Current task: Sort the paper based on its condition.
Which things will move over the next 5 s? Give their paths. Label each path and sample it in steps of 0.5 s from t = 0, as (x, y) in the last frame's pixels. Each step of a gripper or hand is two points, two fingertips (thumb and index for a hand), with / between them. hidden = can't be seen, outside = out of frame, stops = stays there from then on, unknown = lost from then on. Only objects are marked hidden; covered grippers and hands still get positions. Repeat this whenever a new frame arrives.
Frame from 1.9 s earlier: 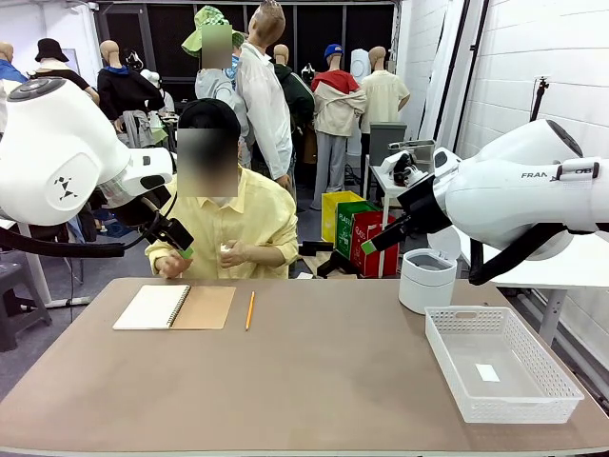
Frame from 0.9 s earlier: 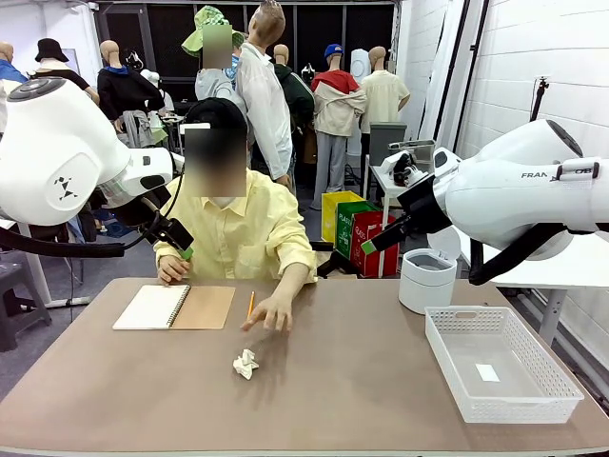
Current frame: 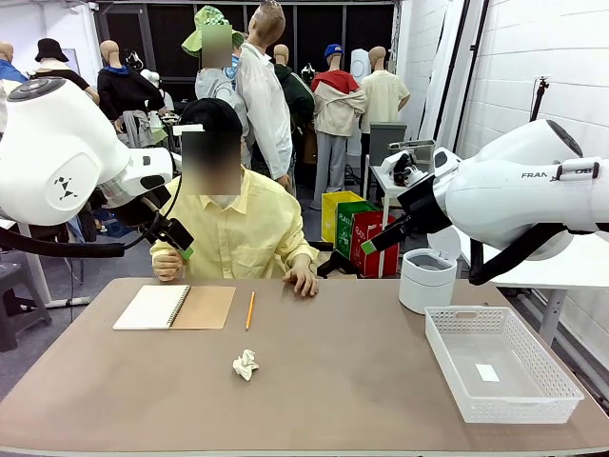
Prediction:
orange pencil: (250, 310) (249, 306) (232, 284) (188, 259) (148, 272) (136, 292) stops
hand on the left: (180, 260)/(182, 266) (183, 261)/(186, 266) (195, 257)/(199, 263) (187, 253)/(191, 262) (158, 276)/(159, 286) (154, 305)/(152, 314) stops
hand on the right: (284, 279)/(296, 291) (258, 280)/(270, 290) (232, 270)/(236, 278) (209, 255)/(210, 263) (191, 272)/(190, 283) (176, 286)/(169, 301) (174, 290)/(165, 306) (174, 290)/(162, 308) (174, 289)/(163, 312) stops
robot's right gripper: (387, 233)/(365, 249) (370, 239)/(349, 257) (321, 268)/(303, 293) (310, 279)/(295, 306) (310, 279)/(295, 306) (291, 298)/(277, 326) (264, 317)/(251, 347) (263, 317)/(251, 347) (259, 326)/(248, 355) (252, 337)/(243, 365) (251, 342)/(243, 369)

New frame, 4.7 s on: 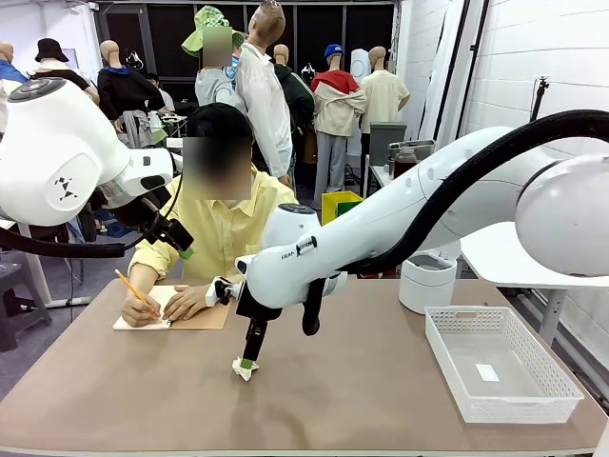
crumpled white paper ball: (245, 364) (245, 364) (245, 364) (245, 365) (244, 367) (242, 366) (244, 356) (258, 320) (356, 267) (377, 268) (382, 268)
orange pencil: (138, 295) (139, 295) (137, 295) (136, 296) (136, 295) (135, 294) (133, 294) (126, 292) (129, 290) stops
hand on the left: (153, 308)/(153, 317) (154, 308)/(152, 317) (151, 308)/(151, 317) (151, 309)/(150, 318) (151, 309)/(150, 317) (150, 308)/(148, 317) (148, 308)/(147, 317) (139, 307)/(139, 316) (144, 308)/(141, 317) stops
robot's right gripper: (251, 340)/(243, 367) (250, 344)/(243, 371) (248, 349)/(241, 376) (248, 352)/(240, 376) (250, 357)/(245, 375) (247, 356)/(242, 371) (246, 363)/(245, 365) (261, 325)/(261, 325) (354, 267)/(353, 268) (385, 268)/(384, 268) (388, 266)/(387, 267)

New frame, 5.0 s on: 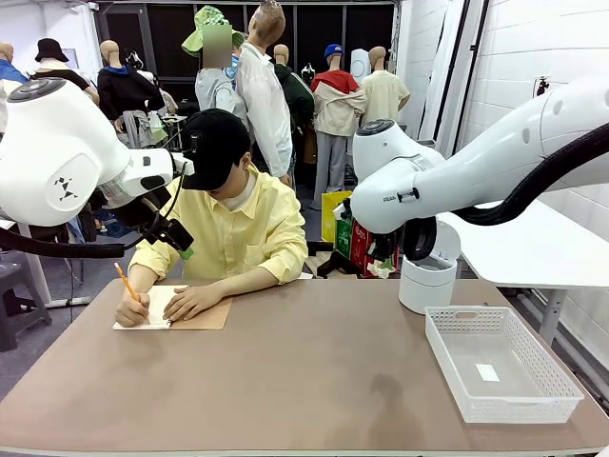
crumpled white paper ball: (382, 268) (397, 259) (412, 251) (423, 250) (424, 256) (424, 257) hidden hidden hidden hidden hidden
orange pencil: (131, 293) (130, 293) (129, 292) (128, 291) (127, 292) (128, 291) (119, 290) stops
hand on the left: (147, 310)/(144, 319) (145, 310)/(142, 319) (143, 310)/(140, 318) (142, 309)/(139, 318) (140, 310)/(137, 319) (139, 310)/(136, 319) (131, 309)/(128, 318) stops
robot's right gripper: (388, 266)/(387, 267) (418, 246)/(417, 246) (429, 237)/(428, 238) (434, 245)/(433, 246) (436, 253)/(435, 253) (438, 251)/(434, 255) (443, 243)/(426, 258) (441, 232)/(417, 252) stops

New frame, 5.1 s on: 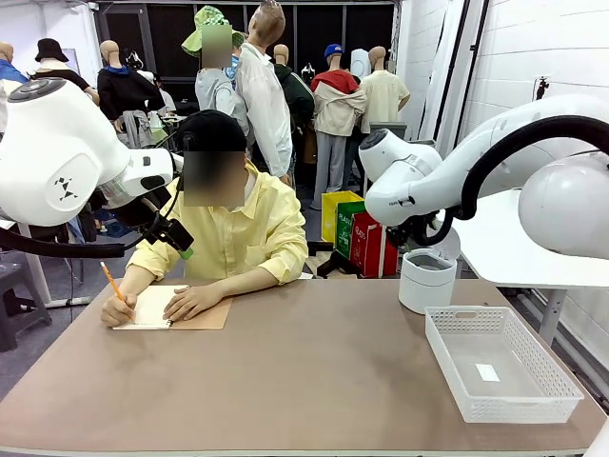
robot's right gripper: (436, 230)/(412, 251) (400, 222)/(375, 240) (391, 231)/(370, 249) (390, 231)/(370, 248) (385, 229)/(361, 243) (382, 232)/(357, 244) (379, 238)/(358, 256) stops

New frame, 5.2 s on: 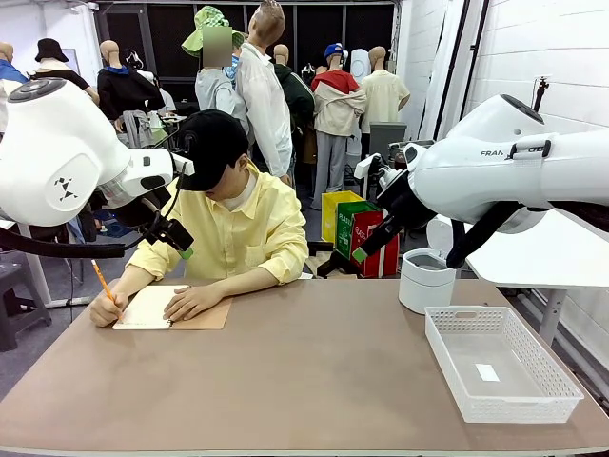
orange pencil: (107, 290) (125, 289) (144, 288) (163, 288) (211, 301) (249, 311) stops
flat white notebook sheet: (150, 307) (150, 307) (150, 307) (150, 307) (150, 307) (150, 306) (151, 306) (156, 301) (168, 291) (179, 280) (200, 266)
hand on the left: (121, 309)/(117, 318) (134, 302)/(130, 311) (147, 294)/(143, 305) (161, 287)/(156, 298) (165, 300)/(158, 315) (167, 310)/(159, 327) (167, 307)/(160, 318) (174, 299)/(169, 308) (194, 286)/(188, 297) (213, 273)/(208, 286) (230, 252)/(227, 264)
hand on the right: (175, 289)/(164, 316) (176, 286)/(169, 308) (177, 282)/(175, 300) (178, 278)/(181, 292) (215, 294)/(220, 301) (240, 305)/(248, 307) (220, 293)/(229, 297) (205, 288)/(213, 295) (199, 293)/(200, 305) (192, 298)/(187, 314) (188, 301)/(179, 320)

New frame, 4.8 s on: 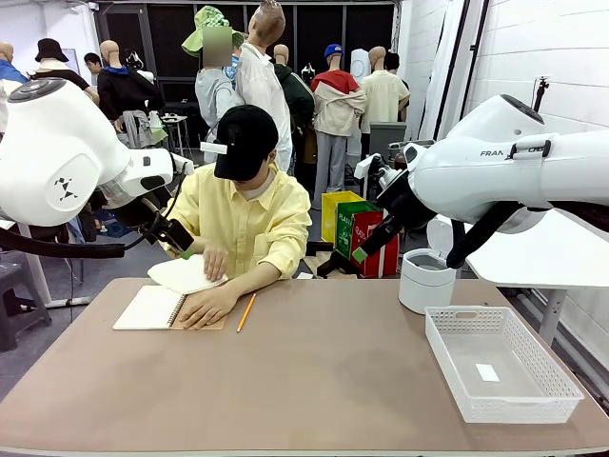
flat white notebook sheet: (187, 274) (220, 254) (198, 261) (197, 259) (207, 252) (217, 244) (233, 246) (259, 260) (282, 273) (292, 282) (290, 283)
hand on the left: (225, 265)/(220, 279) (237, 233)/(238, 241) (195, 248)/(191, 258) (197, 238)/(194, 250) (182, 243)/(179, 254) (166, 248)/(164, 258) (159, 259)/(158, 269) (165, 279)/(164, 290) (170, 295)/(169, 307) stops
hand on the right: (188, 301)/(179, 320) (188, 301)/(179, 320) (218, 249)/(207, 264) (219, 267)/(210, 274) (227, 263)/(221, 266) (234, 259)/(232, 258) (246, 259)/(245, 259) (265, 264)/(264, 273) (282, 269)/(281, 286) (288, 277)/(287, 293) (287, 278)/(286, 294)
robot's right gripper: (377, 239)/(357, 257) (377, 239)/(357, 257) (377, 239)/(357, 257) (377, 239)/(357, 257) (377, 239)/(357, 257) (377, 239)/(357, 257) (377, 239)/(357, 257) (377, 239)/(357, 257) (378, 241)/(356, 258) (383, 263)/(353, 261) (380, 276)/(350, 266)

